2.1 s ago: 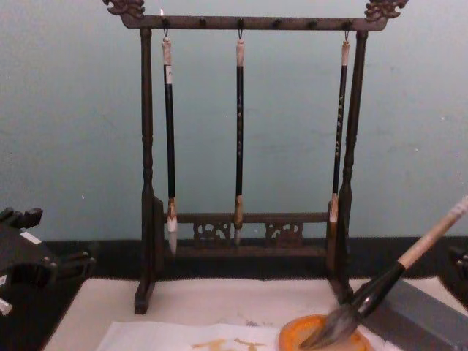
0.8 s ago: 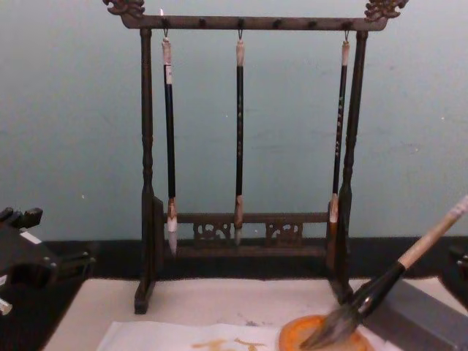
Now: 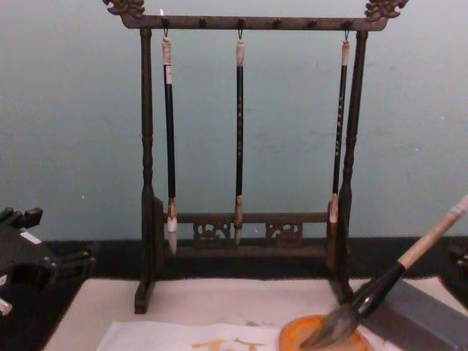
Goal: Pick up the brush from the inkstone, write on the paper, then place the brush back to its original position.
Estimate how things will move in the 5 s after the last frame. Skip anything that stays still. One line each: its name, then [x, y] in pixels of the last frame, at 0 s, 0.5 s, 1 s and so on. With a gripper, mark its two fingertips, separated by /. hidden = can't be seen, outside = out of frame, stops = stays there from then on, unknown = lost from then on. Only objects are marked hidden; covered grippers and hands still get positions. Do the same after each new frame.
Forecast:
right gripper: [461, 269]/[451, 254] [461, 269]/[452, 254] [467, 263]/[457, 250] [459, 247]/[464, 252] [435, 229]/[453, 249] [412, 214]/[439, 244] [400, 209]/[429, 240] [402, 210]/[430, 241] [409, 216]/[426, 235] [414, 221]/[422, 229] [414, 217]/[421, 222]

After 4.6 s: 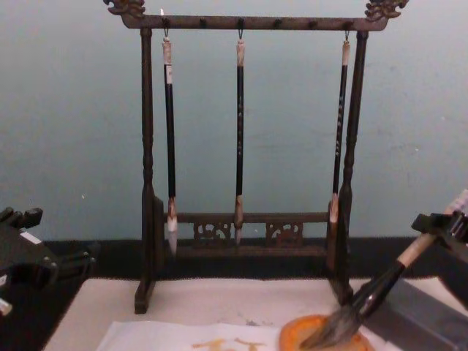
large calligraphy brush: [386, 279] [388, 274] [389, 270] [392, 236] [397, 207] [421, 207] [441, 234] [450, 256] [452, 270] [449, 276] [448, 282]
right gripper: [415, 222]/[421, 227] [414, 216]/[421, 221] [414, 210]/[420, 215] [409, 171]/[416, 176] [407, 138]/[415, 142] [423, 131]/[431, 134] [438, 151]/[449, 149] [443, 174]/[455, 170] [443, 189]/[455, 185] [438, 196]/[451, 191] [436, 202]/[449, 197]

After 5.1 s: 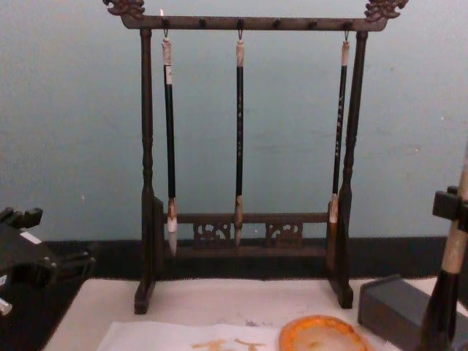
large calligraphy brush: [448, 284] [448, 294] [445, 304] [452, 265] [440, 239] [424, 218] [407, 197] [397, 205] [389, 220] [384, 235] [381, 249]
right gripper: [436, 204]/[449, 198] [435, 211]/[448, 204] [429, 220]/[441, 211] [439, 181]/[451, 173] [437, 158]/[448, 154] [431, 141]/[440, 141] [424, 125]/[433, 128] [418, 137]/[426, 142] [411, 157]/[419, 163] [406, 174]/[414, 181] [404, 188]/[412, 196]

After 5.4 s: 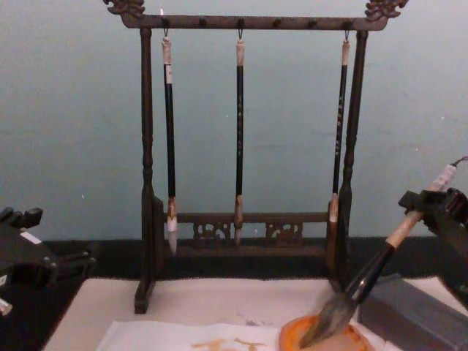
large calligraphy brush: [379, 260] [379, 260] [380, 268] [383, 273] [384, 275] [385, 277] stops
right gripper: [401, 199]/[409, 207] [401, 199]/[409, 207] [396, 191]/[413, 216] [391, 184]/[418, 224] [397, 187]/[423, 228] [402, 191]/[429, 232] [408, 195]/[435, 235] [425, 205]/[451, 243] [437, 210]/[464, 242] [423, 198]/[454, 218] [409, 240]/[426, 243]

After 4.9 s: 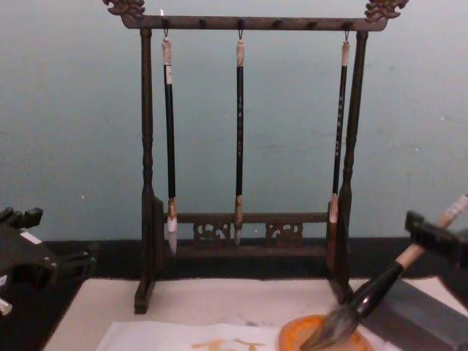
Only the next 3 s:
right gripper: [409, 222]/[435, 235] [408, 284]/[407, 266] [409, 297]/[406, 278] stops

